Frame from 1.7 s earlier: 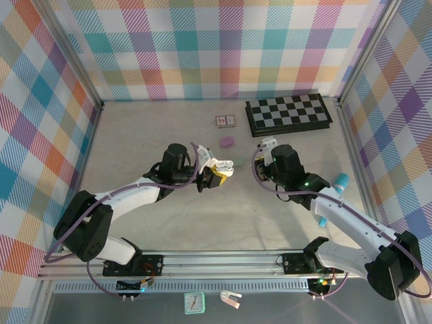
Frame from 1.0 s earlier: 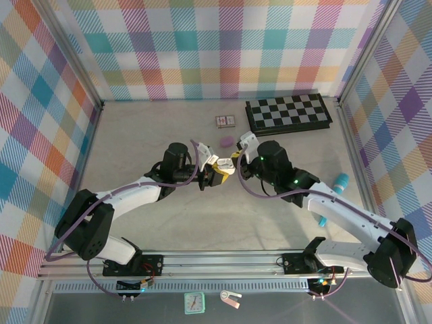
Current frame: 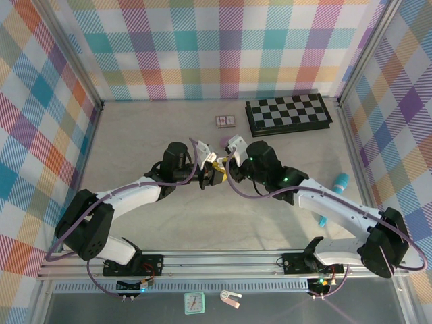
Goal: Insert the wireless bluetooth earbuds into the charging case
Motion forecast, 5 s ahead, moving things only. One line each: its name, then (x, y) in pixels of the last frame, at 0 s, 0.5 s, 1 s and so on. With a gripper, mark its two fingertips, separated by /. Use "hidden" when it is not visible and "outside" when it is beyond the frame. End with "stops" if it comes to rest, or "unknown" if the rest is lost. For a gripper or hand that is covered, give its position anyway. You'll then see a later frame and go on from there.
robot's left gripper: (227, 171)/(228, 174) (227, 170)/(228, 173) (227, 167)/(229, 170) (227, 167)/(229, 170) (228, 168)/(229, 171) (228, 167)/(230, 169) (228, 165)/(230, 168) (224, 165)/(226, 169) (218, 165)/(220, 170) stops
robot's right gripper: (224, 160)/(227, 158) (222, 160)/(225, 157) (224, 159)/(227, 156) (227, 157)/(230, 155) (223, 156)/(226, 154) (223, 158)/(226, 156) (224, 162)/(227, 159) (229, 157)/(241, 147) (230, 146)/(249, 141) (217, 152)/(236, 146) (218, 156)/(237, 149)

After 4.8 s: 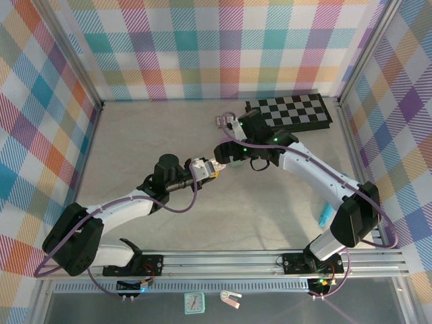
white charging case: (217, 165) (218, 166) (219, 168) (220, 172) (219, 172) (221, 170) (222, 167) (224, 165) (223, 177) (225, 182) (225, 182)
robot's left gripper: (215, 166)/(217, 170) (216, 165)/(218, 170) (218, 168)/(219, 172) (218, 172)/(220, 177) (218, 174)/(219, 179) (218, 176)/(219, 181) (212, 171)/(217, 188) (199, 170)/(211, 194) (198, 177)/(209, 199) (200, 175)/(211, 197) (185, 168)/(202, 185)
robot's right gripper: (218, 155)/(237, 149) (221, 159)/(240, 151) (230, 169)/(246, 151) (233, 185)/(236, 158) (226, 185)/(224, 167) (223, 180)/(222, 174) (223, 178)/(222, 173) (226, 171)/(229, 169) (223, 180)/(226, 180) (222, 183)/(230, 184) (237, 163)/(258, 159)

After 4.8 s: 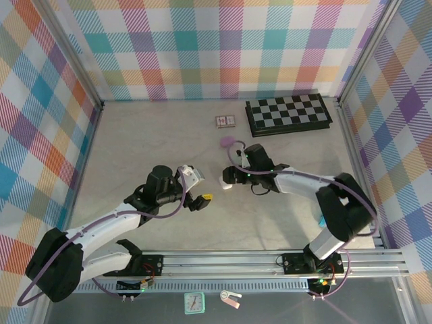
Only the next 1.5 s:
robot's left gripper: (198, 173)/(211, 194) (158, 160)/(180, 170) (141, 163)/(163, 163) (140, 158)/(162, 157)
robot's right gripper: (226, 175)/(240, 174) (270, 152)/(293, 150) (286, 160)/(308, 160) (286, 156)/(308, 156)

